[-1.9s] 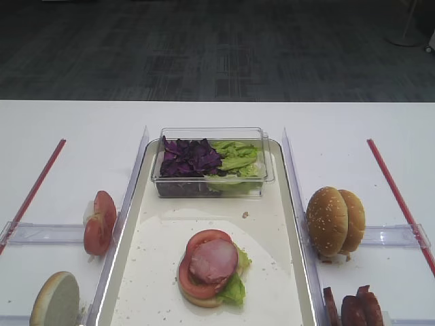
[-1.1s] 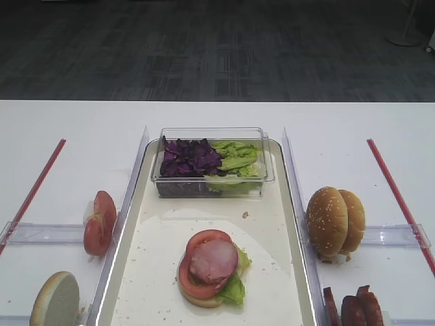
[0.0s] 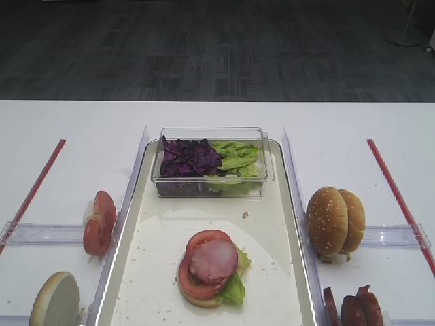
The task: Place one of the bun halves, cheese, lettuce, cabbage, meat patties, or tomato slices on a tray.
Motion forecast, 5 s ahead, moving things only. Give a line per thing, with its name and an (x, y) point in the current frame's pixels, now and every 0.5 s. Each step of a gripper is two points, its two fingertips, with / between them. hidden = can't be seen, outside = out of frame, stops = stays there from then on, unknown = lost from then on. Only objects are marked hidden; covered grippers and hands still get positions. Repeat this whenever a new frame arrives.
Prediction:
robot's left gripper: outside outside outside/(22, 119) (17, 104)/(58, 106) (44, 115)/(80, 117) (50, 144)/(85, 145) (54, 140)/(88, 141) (96, 145)/(128, 150) (131, 153)/(162, 162) (156, 162)/(186, 174) (161, 161)/(191, 173)

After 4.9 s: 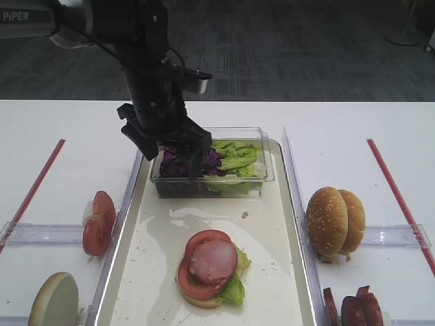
robot's left gripper: (160, 162)/(191, 175) (170, 150)/(200, 162) (178, 141)/(204, 151) (180, 137)/(206, 148) (181, 153)/(205, 163) (183, 158)/(207, 168) (188, 158)/(206, 165) (187, 157)/(200, 163) (190, 161)/(197, 164) (192, 161)/(195, 163) (189, 158)/(192, 159)

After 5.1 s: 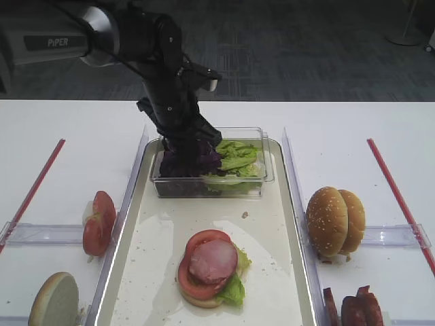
purple cabbage leaf: (186, 159) (187, 140) (195, 126) (196, 126) (196, 109) (198, 104) (196, 114) (199, 135) (203, 181) (203, 249) (202, 246)
robot's left gripper: (189, 153)/(191, 155) (191, 129)/(194, 131) (201, 110)/(204, 111) (202, 110)/(205, 111) (202, 90)/(205, 91) (205, 84)/(208, 85) (199, 90)/(202, 91) (209, 116)/(212, 117) (215, 159)/(218, 162) (222, 227)/(225, 231) (218, 225)/(221, 228)

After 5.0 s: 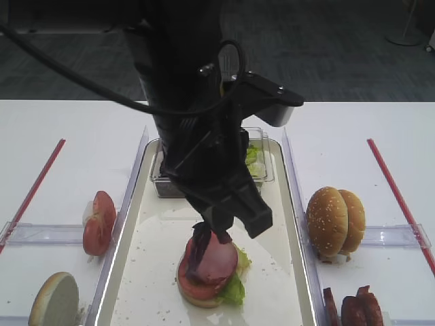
purple cabbage leaf: (202, 247) (202, 246) (203, 245) (203, 249) (202, 256) (202, 257) (202, 257) (202, 257) (202, 260) (205, 263) (213, 265)
robot's left gripper: (219, 225)/(222, 229) (213, 234)/(216, 238) (217, 226)/(219, 229) (220, 232)/(223, 235) (219, 242)/(222, 245) (220, 242)/(222, 245) (219, 241)/(222, 245) (218, 240)/(221, 244) (216, 237)/(224, 247) (212, 233)/(228, 252) (203, 223)/(225, 253)

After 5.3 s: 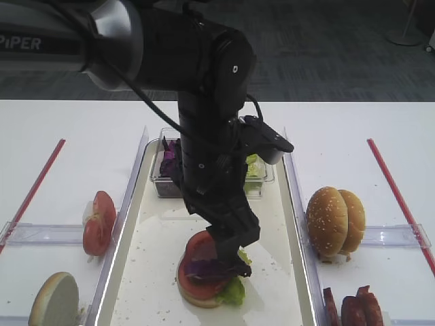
robot's left gripper: (202, 221)/(225, 253) (200, 219)/(224, 252) (220, 202)/(248, 231) (222, 185)/(253, 213) (223, 173)/(256, 200) (186, 148)/(218, 168) (104, 116)/(137, 126) (35, 105)/(70, 110) (16, 103)/(52, 107) (13, 96)/(49, 99) outside/(23, 69)

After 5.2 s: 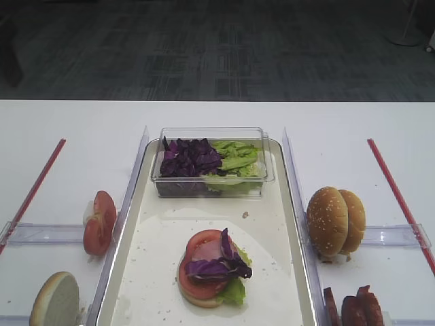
robot's left gripper: outside/(5, 80) outside outside outside outside outside outside stops

